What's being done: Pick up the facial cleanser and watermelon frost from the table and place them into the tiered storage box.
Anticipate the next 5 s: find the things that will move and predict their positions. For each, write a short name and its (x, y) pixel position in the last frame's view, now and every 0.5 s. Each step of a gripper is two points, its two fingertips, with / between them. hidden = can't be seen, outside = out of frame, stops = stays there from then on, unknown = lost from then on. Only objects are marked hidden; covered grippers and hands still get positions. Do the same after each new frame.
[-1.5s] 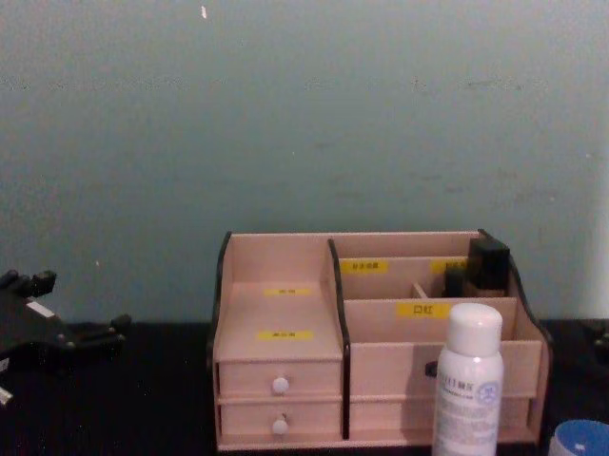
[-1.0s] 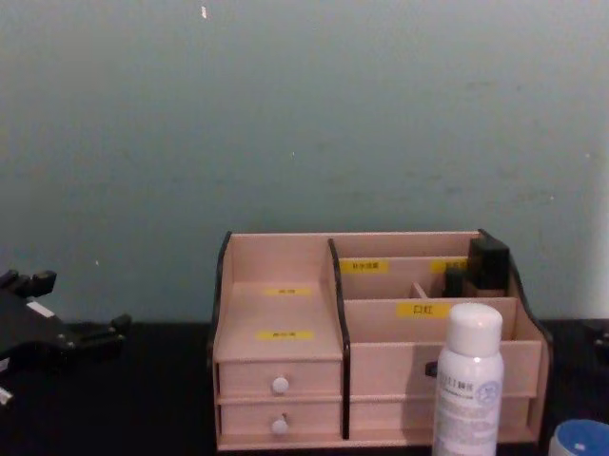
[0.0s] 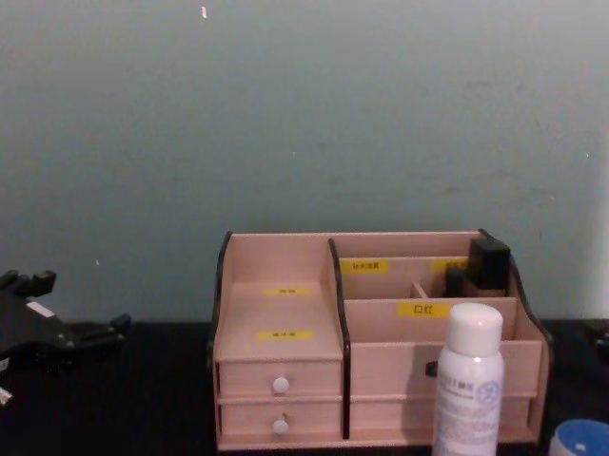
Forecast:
robot's right gripper: (595, 329)/outside outside outside (540, 381)/(602, 330) (494, 411)/(554, 360) (467, 425)/(525, 377) (453, 420)/(512, 375) (445, 410)/(505, 370) (436, 408)/(496, 369) (429, 411)/(488, 372) (426, 411)/(486, 373)

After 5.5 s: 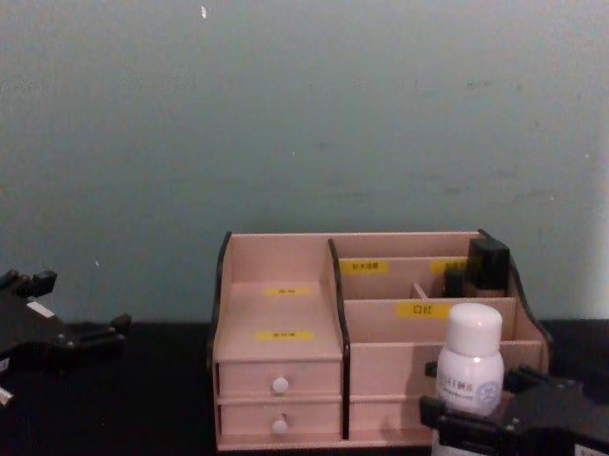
white spray bottle: (468, 403) (470, 391) (471, 380) (473, 369) (469, 275) (457, 217) (436, 199) (419, 202) (408, 208) (404, 218) (400, 228)
robot's right gripper: (428, 409)/(484, 373) (438, 401)/(473, 379) (438, 401)/(473, 379) (443, 370)/(478, 351) (439, 266)/(474, 255) (428, 210)/(464, 202) (410, 195)/(445, 187) (391, 201)/(426, 193) (380, 201)/(414, 192) (376, 210)/(410, 201) (374, 222)/(408, 213)

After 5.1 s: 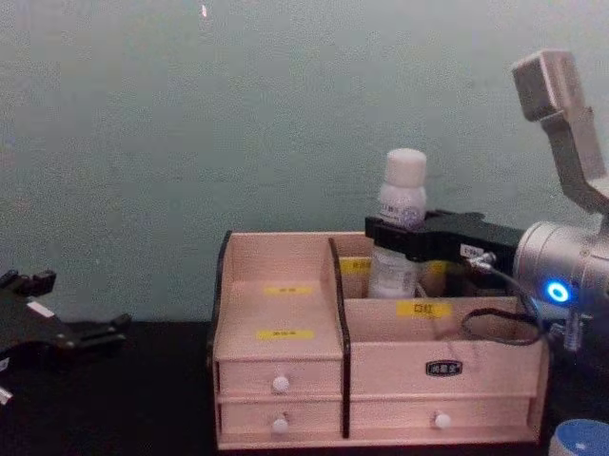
white spray bottle: (399, 230) (399, 247) (400, 252) (397, 258) (395, 263) (393, 268) stops
robot's right gripper: (374, 225)/(407, 216) (374, 243)/(407, 233) (377, 248)/(410, 238) (377, 248)/(411, 238) (367, 252)/(423, 235) (367, 237)/(424, 218) (400, 202)/(461, 179) (491, 245)/(550, 211) (561, 326)/outside (585, 392)/outside (586, 433)/outside

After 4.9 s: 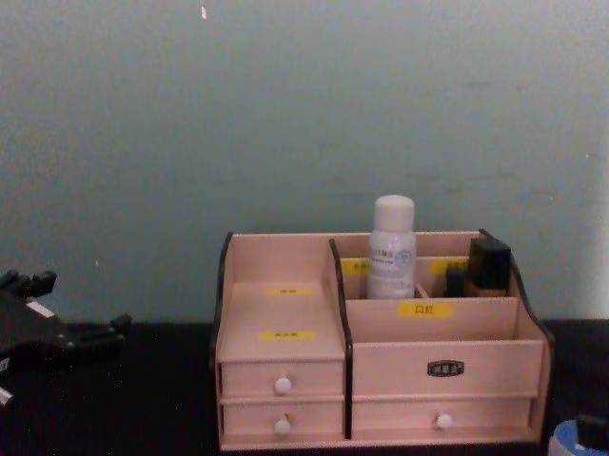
robot's right gripper: (586, 427)/outside (580, 446)/outside (573, 451)/outside outside outside outside outside outside outside stops

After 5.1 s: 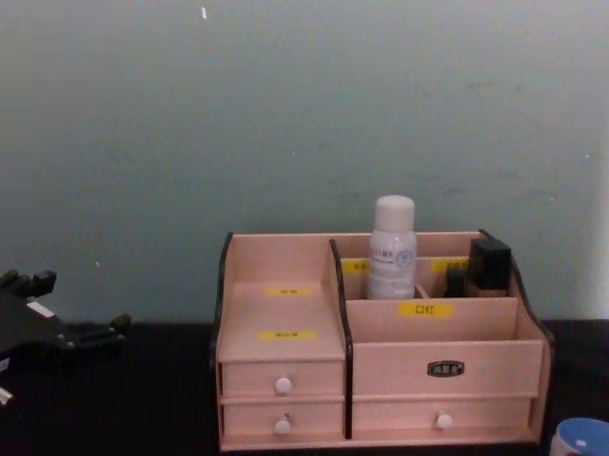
frosted jar with blue lid: (580, 454) (576, 454) (550, 439) (488, 389) (425, 338) (365, 316) (331, 305) (310, 305) (299, 307) stops
robot's right gripper: outside outside (544, 431)/(579, 403) (477, 382)/(510, 351) (415, 331)/(447, 301) (347, 307)/(383, 277) (315, 299)/(351, 271) (296, 297)/(332, 272) (282, 299)/(320, 276) stops

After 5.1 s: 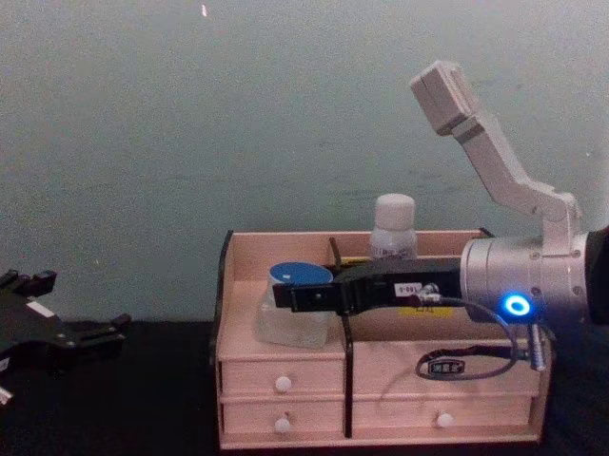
robot's right gripper: (281, 295)/(318, 277) (275, 294)/(313, 276) (273, 293)/(311, 275) (273, 293)/(311, 276) (267, 298)/(319, 274) (267, 292)/(319, 268) (275, 247)/(329, 226) (393, 228)/(440, 204) (552, 262)/(604, 237) outside outside

